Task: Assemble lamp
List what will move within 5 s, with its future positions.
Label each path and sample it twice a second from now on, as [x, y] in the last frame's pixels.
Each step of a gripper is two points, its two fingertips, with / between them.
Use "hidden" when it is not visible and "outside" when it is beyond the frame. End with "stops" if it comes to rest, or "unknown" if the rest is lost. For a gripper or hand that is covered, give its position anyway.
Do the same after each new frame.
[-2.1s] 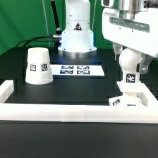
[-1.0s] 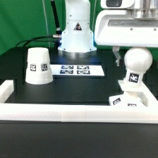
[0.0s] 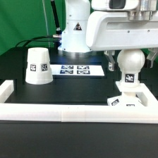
white lamp bulb: [131, 67] [126, 65] [124, 64] [126, 64] stops
white lamp base: [127, 99] [125, 98] [123, 97] [123, 97] stops
gripper: [116, 69]/[144, 67] [119, 69]/[141, 67] [125, 69]/[136, 69] [133, 70]/[133, 70] [133, 64]/[138, 64] [123, 51]/[151, 51] [118, 45]/[150, 45] [117, 47]/[149, 47] [113, 54]/[144, 54] [114, 58]/[141, 59] [115, 58]/[140, 59]

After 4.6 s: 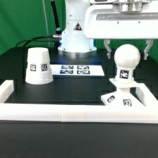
white lamp bulb: [126, 63] [126, 63] [126, 63] [131, 63] [133, 63] [130, 64] stops
white lamp base: [123, 96] [124, 96] [124, 96] [127, 96] stops
gripper: [114, 58]/[140, 59] [115, 58]/[140, 59] [117, 58]/[138, 59] [126, 57]/[141, 60] [131, 57]/[138, 60] [129, 57]/[142, 61] [123, 58]/[146, 61] [116, 59]/[146, 60] [116, 59]/[146, 58] [117, 60]/[146, 60] [119, 60]/[143, 60]

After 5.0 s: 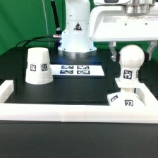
white lamp bulb: [131, 64] [131, 64] [131, 64] [130, 64] [129, 63] [126, 64] [124, 64] [124, 64] [118, 63] [106, 63] [104, 62]
white lamp base: [127, 96] [127, 96] [128, 96] [127, 96] [124, 96] [122, 96] [120, 96] [120, 96] [115, 96] [103, 95] [101, 95]
gripper: [119, 60]/[143, 60] [119, 60]/[144, 60] [120, 59]/[143, 61] [121, 59]/[140, 62] [126, 59]/[134, 62] [129, 58]/[134, 63] [127, 47]/[140, 50] [119, 38]/[130, 38] [120, 41]/[132, 42] [94, 46]/[109, 44] [93, 46]/[112, 44]

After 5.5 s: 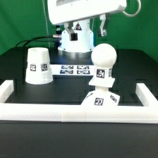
gripper: [76, 40]/[100, 37] [75, 41]/[98, 37] [44, 33]/[67, 30] [40, 34]/[62, 31] [42, 43]/[63, 41] [41, 46]/[60, 46] [40, 49]/[60, 49] [41, 50]/[60, 51] [43, 52]/[58, 52] [48, 52]/[50, 52] [48, 52]/[49, 52]

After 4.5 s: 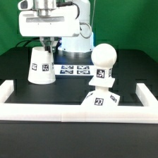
white lamp shade: [42, 66] [42, 66] [45, 66] [48, 67] [51, 63] [61, 51] [65, 44] [76, 25] [82, 19] [91, 15] [97, 20]
gripper: [48, 52]/[50, 52] [48, 52]/[49, 52] [50, 53]/[51, 53] [53, 54]/[54, 54] [56, 51]/[58, 51] [68, 32]/[69, 32] [68, 31]/[69, 31] [82, 7]/[83, 6] [87, 1]/[89, 1] outside outside

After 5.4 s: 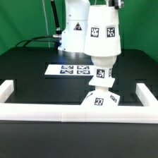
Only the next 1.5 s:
white lamp shade: [103, 32] [105, 48] [105, 57] [104, 66]
gripper: [113, 7]/[114, 6] [117, 26]/[119, 26] [118, 36]/[120, 36] [110, 37]/[127, 36]

